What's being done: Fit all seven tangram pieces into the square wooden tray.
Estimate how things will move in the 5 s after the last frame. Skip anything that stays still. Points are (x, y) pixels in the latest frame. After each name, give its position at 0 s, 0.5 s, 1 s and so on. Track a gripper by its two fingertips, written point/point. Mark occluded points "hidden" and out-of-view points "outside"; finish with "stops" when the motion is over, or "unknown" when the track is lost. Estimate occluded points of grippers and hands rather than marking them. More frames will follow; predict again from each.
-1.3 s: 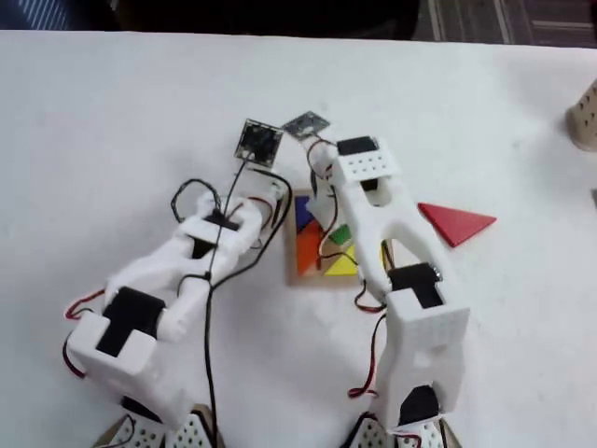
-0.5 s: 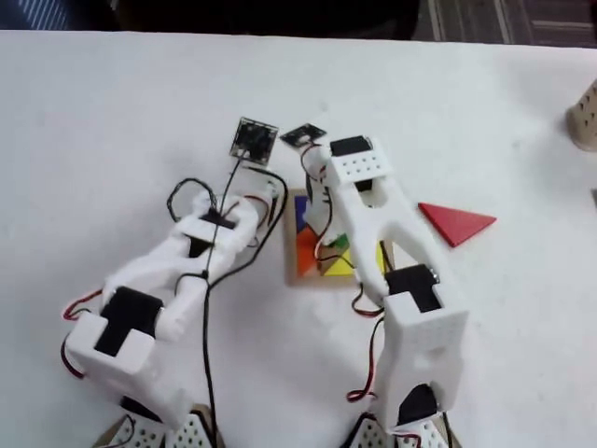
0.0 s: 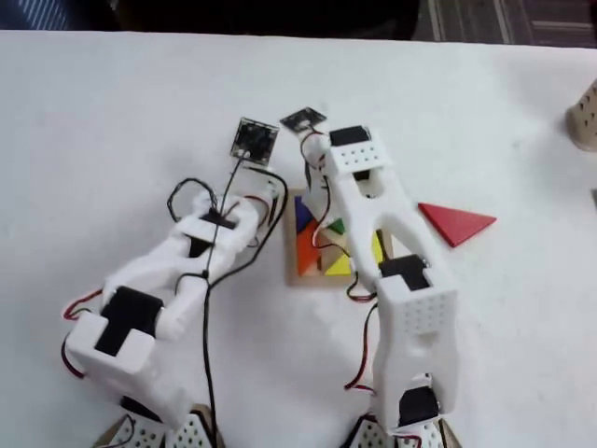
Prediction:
green square piece: (342, 224) (344, 227) (345, 231) (347, 234) (348, 237) (349, 237) (349, 236) (350, 234) hidden hidden hidden
large yellow triangle: (362, 257) (362, 257) (362, 257) (362, 257) (363, 257) (364, 256) (365, 256) (366, 255) (368, 248) (370, 243) (369, 243)
right gripper: (328, 225)/(358, 216) (330, 229)/(360, 220) (331, 232)/(361, 225) (333, 236)/(363, 230) (333, 243)/(363, 234) (333, 246)/(363, 235) (332, 244)/(363, 232) (336, 241)/(364, 231) (338, 238)/(365, 229) stops

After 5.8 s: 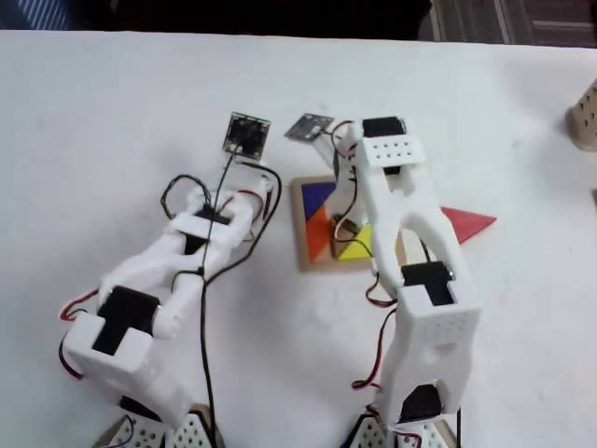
left gripper: (242, 231)/(254, 236) (242, 231)/(254, 236) (239, 231)/(251, 235) (239, 231)/(251, 235) (236, 230)/(249, 234) (236, 230)/(248, 234) (235, 230)/(247, 234) (235, 230)/(247, 234) (232, 227)/(244, 232) stops
right gripper: (344, 230)/(372, 222) (343, 229)/(371, 221) (339, 226)/(367, 217) (339, 216)/(367, 209) (358, 185)/(386, 181) (419, 215)/(447, 218) (491, 261)/(518, 272) (508, 276)/(535, 290) (452, 259)/(487, 265) (364, 262)/(398, 254) (325, 259)/(358, 247)

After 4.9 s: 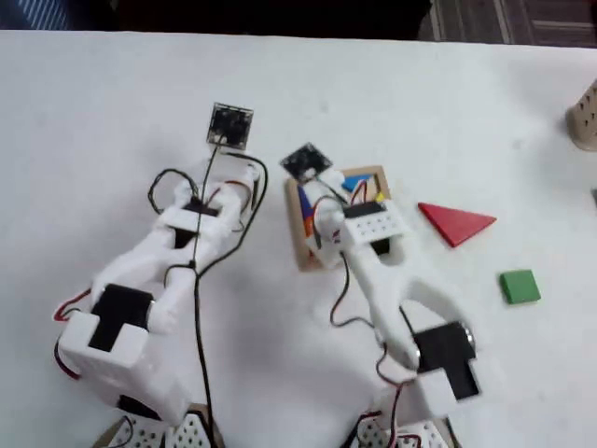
small tan triangle: hidden hidden hidden hidden (337, 233) (341, 228) (342, 226) (341, 221) (340, 216) (341, 217) (344, 220)
right gripper: (326, 263)/(358, 250) (325, 244)/(356, 232) (325, 250)/(355, 237) (329, 245)/(359, 233) (326, 233)/(355, 221) (337, 229)/(360, 219) (333, 225)/(355, 216) (339, 220)/(363, 212) (345, 215)/(370, 208) (342, 216)/(366, 209) (338, 219)/(359, 212)

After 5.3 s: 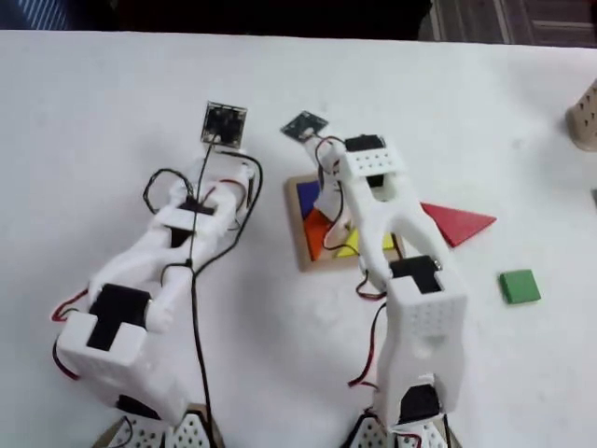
small tan triangle: (345, 222) (374, 217) (403, 211) (438, 235) (477, 279) hidden hidden (477, 279) stops
right gripper: (335, 221)/(354, 214) (363, 213)/(384, 210) (392, 206)/(413, 207) (440, 224)/(462, 232) (501, 260)/(523, 275) (420, 259)/(451, 261) (370, 239)/(401, 234) (326, 242)/(357, 231) (309, 248)/(338, 234) stops

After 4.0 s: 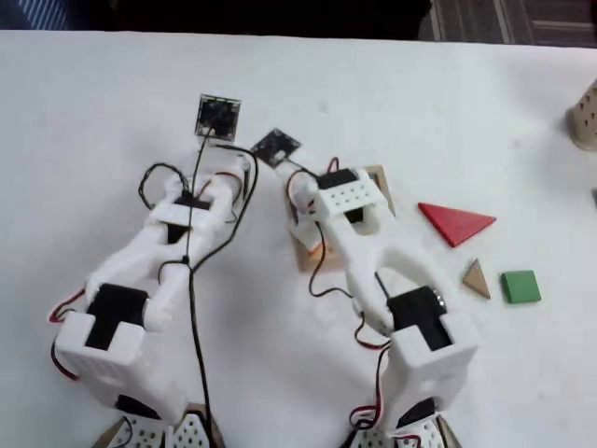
orange parallelogram: (318, 232) (321, 233) (324, 233) (328, 233) (333, 234) (379, 237) (472, 258) (493, 276) stops
large yellow triangle: (365, 231) hidden hidden hidden (368, 233) (368, 235) (368, 235) (368, 235) (360, 235) (350, 234) (340, 238)
right gripper: (309, 248)/(338, 234) (311, 249)/(339, 235) (313, 250)/(341, 236) (315, 249)/(342, 235) (320, 245)/(344, 232) (366, 239)/(391, 234) (458, 253)/(483, 260) (480, 269)/(507, 281) (443, 256)/(472, 263) (394, 238)/(425, 238) (360, 227)/(392, 222)

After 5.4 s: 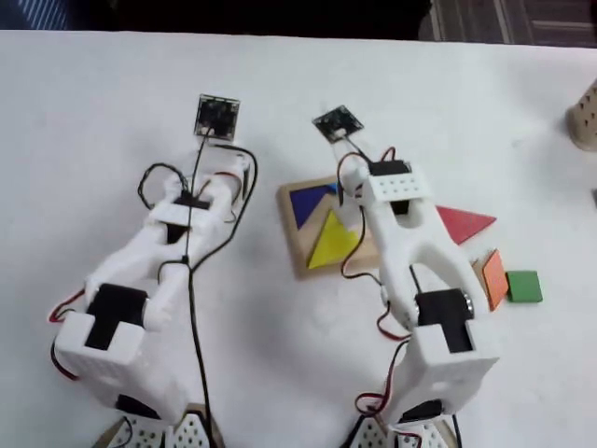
square wooden tray: (338, 224) (338, 224) (338, 224) (338, 224) (338, 224) (338, 224) (338, 224) (341, 227) (346, 230) (351, 228) (361, 222)
large yellow triangle: (334, 245) (335, 245) (335, 245) (337, 245) (338, 243) (340, 241) (342, 235) (347, 223) (356, 216) (362, 215) (370, 207)
purple triangle: (305, 203) (305, 203) (305, 203) (305, 203) (305, 203) (305, 203) (305, 203) (307, 207) (310, 215) (314, 216) (323, 213)
left gripper: (221, 217)/(233, 221) (221, 217)/(233, 221) (221, 217)/(233, 221) (226, 217)/(238, 221) (237, 217)/(249, 222) (249, 217)/(261, 222) (255, 217)/(267, 221) stops
right gripper: (351, 228)/(382, 220) (350, 240)/(382, 232) (350, 252)/(382, 244) (346, 259)/(379, 250) (338, 258)/(371, 248) (330, 256)/(362, 245) (323, 262)/(355, 248) (337, 270)/(368, 258) (368, 264)/(400, 259) (381, 252)/(413, 250) (385, 242)/(415, 242)

